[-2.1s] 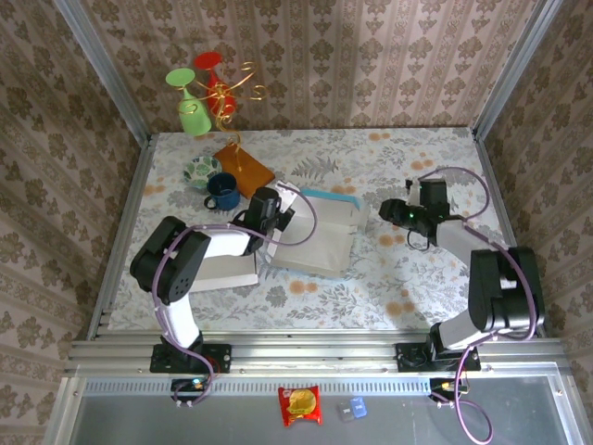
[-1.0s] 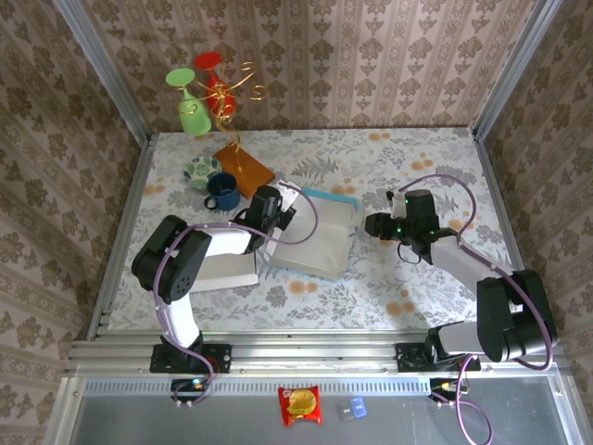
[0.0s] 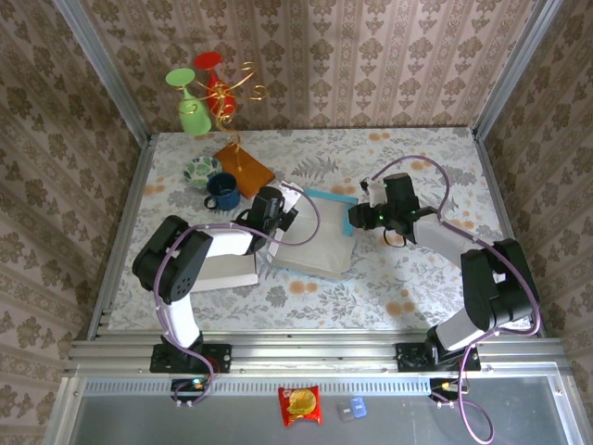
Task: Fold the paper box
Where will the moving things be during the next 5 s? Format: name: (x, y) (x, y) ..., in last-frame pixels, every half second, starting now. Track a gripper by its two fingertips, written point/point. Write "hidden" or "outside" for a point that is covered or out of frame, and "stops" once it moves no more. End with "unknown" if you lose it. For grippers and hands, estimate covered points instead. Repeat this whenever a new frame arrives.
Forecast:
robot's right gripper: (349, 214)/(356, 213) (345, 215)/(355, 213) (347, 216)/(352, 215) (347, 215)/(352, 214) (344, 218)/(355, 218) (350, 223)/(366, 221) (364, 230)/(375, 229) (352, 219)/(361, 217) (352, 216)/(356, 215) (353, 207)/(354, 207) (352, 205)/(353, 205)

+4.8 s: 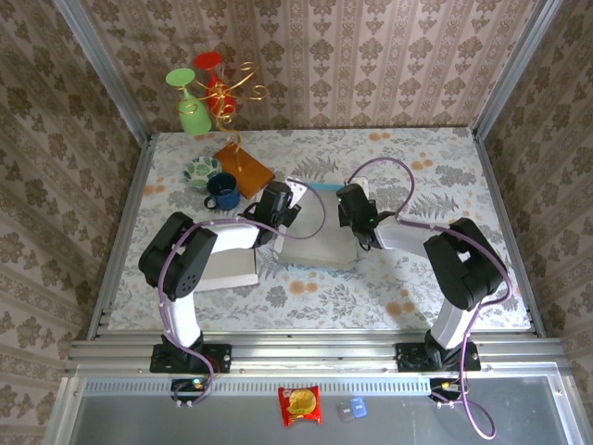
blue and white paper box: (319, 226) (319, 224) (323, 229) (327, 234) (328, 236) (327, 236) (326, 236) (326, 236) (328, 232) (352, 218) (359, 223)
robot's left gripper: (289, 197)/(290, 198) (289, 198)/(290, 198) (296, 213)/(298, 214) (298, 224)/(299, 224) (296, 225)/(297, 225) (294, 225)/(295, 226) (286, 225)/(294, 226) (288, 225)/(296, 226) (285, 205)/(300, 204) (260, 188)/(273, 185) (296, 238)/(307, 235)
robot's right gripper: (352, 206)/(353, 206) (354, 205)/(355, 205) (362, 225)/(363, 226) (364, 234)/(365, 234) (364, 234)/(365, 234) (362, 234)/(363, 234) (360, 235)/(361, 235) (359, 235)/(360, 235) (362, 235)/(363, 235) (377, 248)/(378, 249) (373, 257)/(373, 258)

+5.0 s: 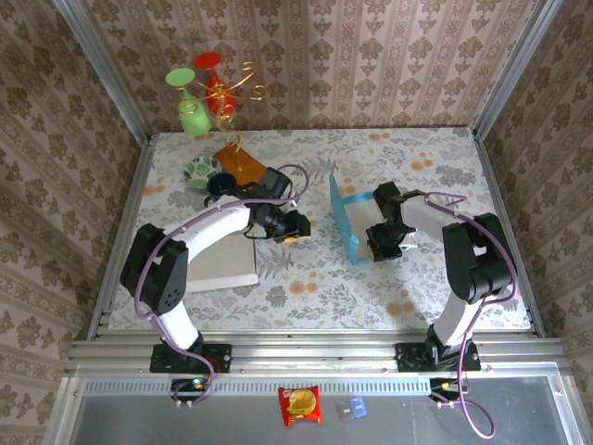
blue and white paper box: (359, 223) (359, 224) (352, 225) (348, 224) (348, 222) (347, 222) (343, 222) (340, 222) (337, 219) stops
robot's left gripper: (297, 238)/(308, 235) (319, 245)/(329, 242) (320, 242)/(329, 239) (300, 229)/(310, 225) (295, 221)/(306, 218) (286, 197)/(298, 196) (284, 201)/(296, 200) (283, 199)/(295, 199) (282, 208)/(293, 208) (287, 224)/(300, 226) (292, 223)/(301, 227)
robot's right gripper: (372, 256)/(373, 258) (371, 256)/(374, 264) (361, 262)/(361, 263) (348, 230)/(351, 249) (372, 204)/(386, 216) (368, 224)/(378, 228) (367, 229)/(373, 232) (365, 247)/(369, 251) (348, 248)/(351, 256) (349, 227)/(356, 245) (376, 179)/(389, 182)

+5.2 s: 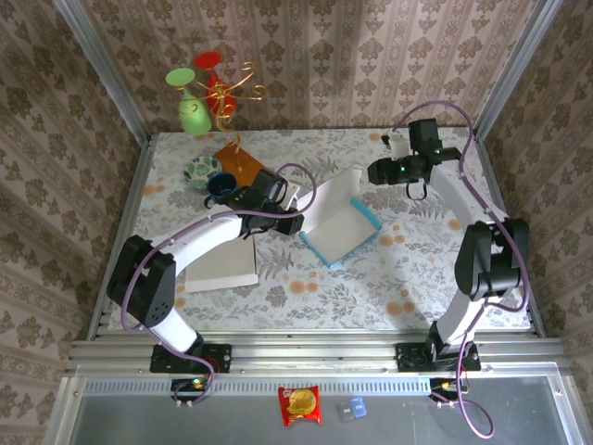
blue and white paper box: (337, 218) (335, 220) (322, 227) (322, 227) (323, 227) (323, 225) (323, 221) (323, 214) (324, 209) (326, 206) (328, 218)
robot's left gripper: (294, 220)/(300, 222) (293, 215)/(293, 216) (282, 208)/(282, 209) (282, 205)/(282, 206) (283, 205)/(283, 206) (284, 205)/(284, 205) (287, 202)/(287, 202) (288, 191)/(288, 191) (293, 184)/(294, 184) (297, 185)/(297, 185) (297, 197)/(297, 197)
robot's right gripper: (370, 175)/(382, 173) (367, 182)/(379, 177) (371, 202)/(385, 197) (365, 208)/(380, 202) (362, 200)/(371, 195) (362, 199)/(364, 197) (362, 196)/(363, 196) (360, 192)/(360, 192) (361, 187)/(361, 187) (361, 186)/(362, 186) (362, 199)/(362, 199)

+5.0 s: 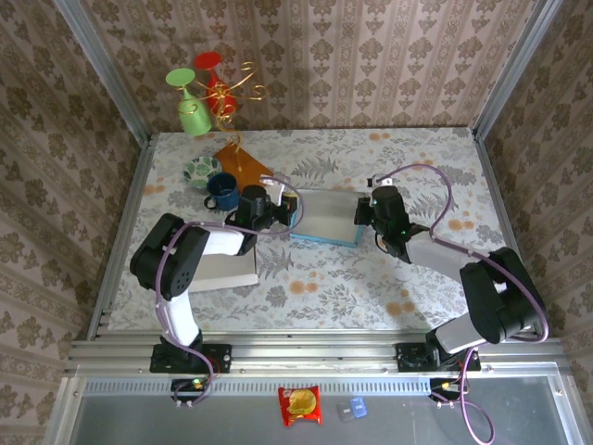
blue and white paper box: (328, 218) (328, 223) (330, 230) (331, 232) (332, 234) (333, 235) (333, 235) (333, 234) stops
robot's left gripper: (297, 197)/(297, 197) (296, 203)/(296, 204) (298, 207)/(298, 208) (301, 209)/(301, 209) (301, 208)/(301, 208) (302, 208)/(303, 208) (303, 208)/(303, 208) (303, 208)/(303, 209) (300, 211)/(302, 212) (290, 220)/(300, 223) (267, 205)/(282, 205)
robot's right gripper: (362, 200)/(362, 200) (360, 208)/(363, 208) (346, 214)/(366, 216) (341, 224)/(365, 233) (353, 207)/(368, 226) (369, 206)/(379, 227) (367, 220)/(374, 234) (360, 223)/(365, 232) (360, 226)/(364, 233) (360, 230)/(364, 235) (363, 236)/(367, 241)

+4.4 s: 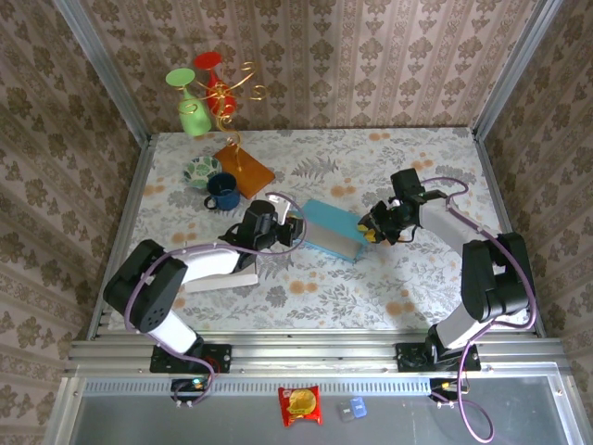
robot's left gripper: (292, 216)/(301, 220) (272, 219)/(285, 221) (289, 199)/(302, 199) (302, 220)/(313, 221) (304, 229)/(308, 229) (297, 227)/(307, 228) (297, 224)/(309, 224) (300, 230)/(310, 230) (302, 233)/(308, 233) (303, 232)/(306, 232) (300, 231)/(301, 230)
robot's right gripper: (359, 229)/(363, 234) (362, 233)/(366, 238) (364, 237)/(369, 241) (364, 238)/(369, 242) (365, 238)/(370, 242) (367, 243)/(377, 250) (367, 247)/(377, 253) (368, 247)/(374, 251) (366, 246)/(375, 251) (358, 236)/(373, 247) (354, 228)/(367, 240)

